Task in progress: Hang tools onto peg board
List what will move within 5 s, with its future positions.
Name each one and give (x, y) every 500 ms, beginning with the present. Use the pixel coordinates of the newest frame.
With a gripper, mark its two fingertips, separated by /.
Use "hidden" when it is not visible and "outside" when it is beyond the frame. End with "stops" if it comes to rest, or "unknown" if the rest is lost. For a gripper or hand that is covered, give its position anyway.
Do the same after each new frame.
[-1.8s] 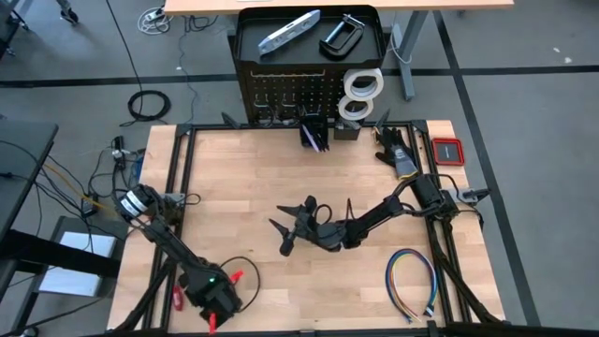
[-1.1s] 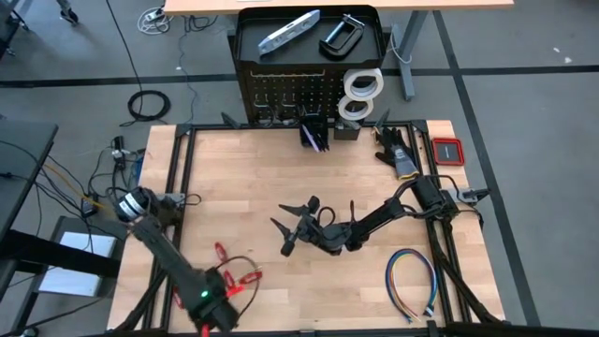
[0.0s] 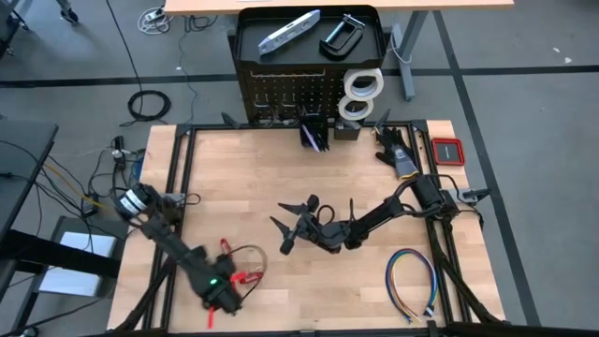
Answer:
red T-handle hex key: (250, 275) (251, 277) (251, 277) (251, 277) (252, 278) (253, 278) (252, 278) (251, 274) (254, 272) (271, 292) (276, 302)
red T-handle hex key: (229, 247) (240, 239) stops
robot's left gripper: (204, 272)/(209, 283) (229, 251)/(233, 264) (227, 264)/(232, 279) (239, 242)/(245, 257) (248, 231)/(254, 244) (243, 240)/(248, 254) (228, 250)/(230, 257) (228, 276)/(228, 277) (231, 279)/(231, 280) (253, 273)/(252, 283) (275, 278)/(271, 293)
robot's right gripper: (271, 216)/(279, 204) (261, 245)/(263, 229) (257, 282)/(255, 266) (259, 287)/(259, 272) (259, 284)/(259, 270) (256, 285)/(256, 270) (255, 283)/(255, 268) (255, 276)/(255, 269) (255, 274)/(255, 268) (281, 293)/(279, 286) (289, 312)/(285, 305)

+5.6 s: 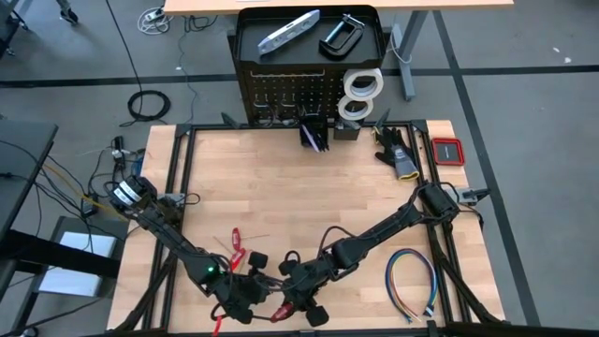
red T-handle hex key: (278, 310) (281, 306) (281, 275) (277, 228) (275, 220) (276, 222) (277, 225) (275, 227) (270, 236) (268, 246) (268, 254)
robot's left gripper: (274, 286)/(272, 292) (269, 294)/(269, 295) (271, 275)/(271, 275) (272, 225)/(272, 225) (270, 217)/(270, 217) (270, 218)/(270, 218) (271, 222)/(272, 222) (275, 233)/(276, 236) (274, 241)/(276, 248) (275, 257)/(275, 265) (269, 254)/(269, 261)
robot's right gripper: (287, 315)/(283, 309) (289, 315)/(284, 305) (320, 286)/(317, 271) (298, 252)/(305, 239) (272, 231)/(279, 220) (268, 227)/(273, 218) (271, 222)/(273, 219) (274, 225)/(274, 224) (271, 235)/(272, 235) (269, 247)/(269, 246) (270, 257)/(270, 257)

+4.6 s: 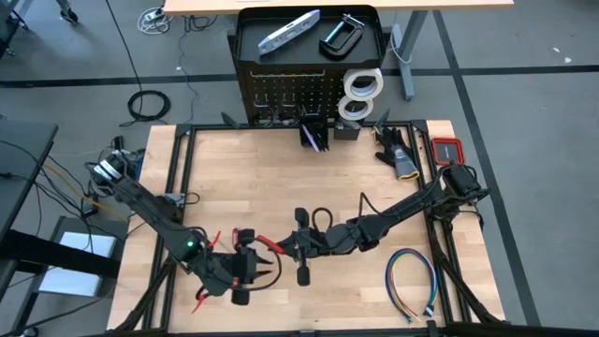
red T-handle hex key: (268, 248) (269, 256) (270, 261) (271, 263) (271, 264) (271, 264) (265, 258) (265, 220) (271, 163) (261, 132) (250, 101)
robot's left gripper: (272, 262)/(272, 270) (273, 259)/(272, 266) (279, 264)/(278, 271) (279, 268)/(278, 274) (278, 266)/(277, 270) (276, 264)/(276, 264) (271, 261)/(271, 261) (267, 228)/(267, 228) (275, 164)/(275, 164) (270, 129)/(270, 129) (257, 111)/(257, 111)
robot's right gripper: (269, 247)/(269, 247) (269, 257)/(269, 257) (270, 264)/(270, 263) (270, 265)/(270, 264) (270, 265)/(270, 265) (270, 266)/(270, 265) (273, 272)/(270, 262) (281, 274)/(279, 261) (276, 281)/(274, 270) (273, 272)/(272, 261) (267, 264)/(265, 254)

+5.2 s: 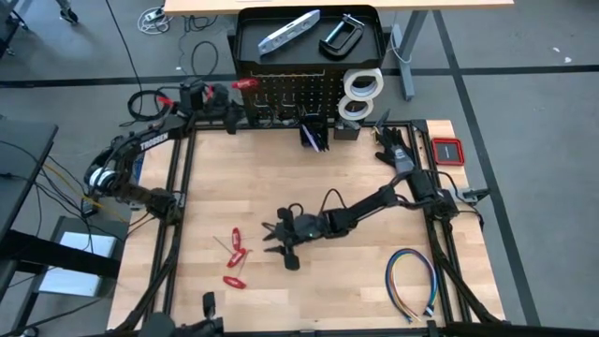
red T-handle hex key: (246, 89) (251, 85) (253, 84) (254, 84) (254, 82) (255, 81) stops
robot's left gripper: (255, 111)/(255, 111) (262, 104)/(262, 104) (263, 105)/(263, 105) (264, 107)/(264, 107) (264, 103)/(264, 103) (267, 106)/(267, 106) (269, 102)/(269, 102) (267, 100)/(267, 100) (257, 97)/(259, 98) (251, 107)/(253, 109) (255, 172)/(256, 175)
robot's right gripper: (264, 251)/(263, 241) (263, 236)/(262, 226) (264, 239)/(263, 230) (267, 240)/(265, 231) (266, 238)/(265, 229) (264, 237)/(263, 228) (264, 237)/(263, 227) (265, 239)/(264, 229) (269, 244)/(267, 234) (270, 246)/(269, 236) (274, 231)/(275, 221)

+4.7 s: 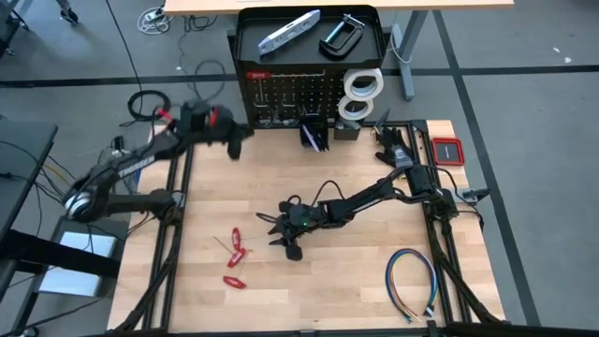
red T-handle hex key: (240, 239) (240, 239) (240, 239) (240, 239) (240, 239) (241, 239) (246, 214) (284, 174) (278, 175) (271, 194) (271, 194)
robot's left gripper: (253, 129)/(254, 131) (253, 203)/(253, 207) (239, 238)/(238, 241) (238, 233)/(238, 236) (242, 228)/(242, 231) (248, 217)/(249, 221) (238, 195)/(238, 195) (228, 180)/(228, 181) (246, 177)/(247, 179) (259, 186)/(260, 192) (271, 190)/(272, 196)
robot's right gripper: (270, 244)/(268, 235) (279, 224)/(280, 215) (284, 220)/(284, 210) (266, 233)/(266, 223) (253, 240)/(252, 232) (253, 237)/(253, 236) (257, 214)/(257, 213) (294, 181)/(294, 181) (289, 179)/(289, 179) (283, 196)/(283, 195) (282, 197)/(283, 197)

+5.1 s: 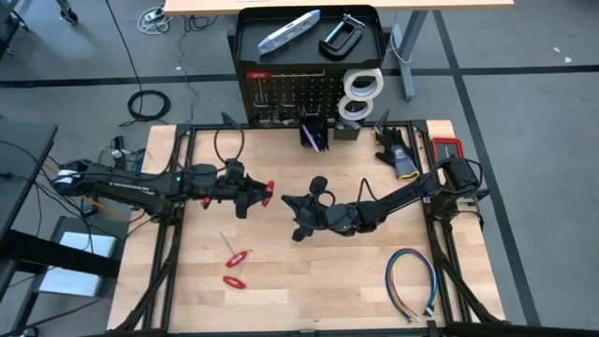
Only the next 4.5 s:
red T-handle hex key: (271, 194) (272, 192) (271, 185) (275, 181) (278, 181) (278, 182) (278, 174) (277, 149) (269, 97) (272, 83)
robot's left gripper: (271, 188)/(272, 194) (272, 189)/(272, 191) (267, 179)/(268, 181) (274, 178)/(275, 180) (274, 176)/(276, 178) (275, 178)/(276, 180) (275, 177)/(278, 181) (244, 145)/(247, 150) (222, 141)/(225, 147) (223, 144)/(226, 149)
robot's right gripper: (283, 197)/(283, 197) (284, 197)/(284, 196) (293, 188)/(296, 180) (296, 189)/(299, 181) (298, 185)/(301, 179) (300, 182)/(300, 182) (300, 183)/(300, 183) (294, 167)/(294, 167) (276, 120)/(276, 120) (280, 105)/(280, 105)

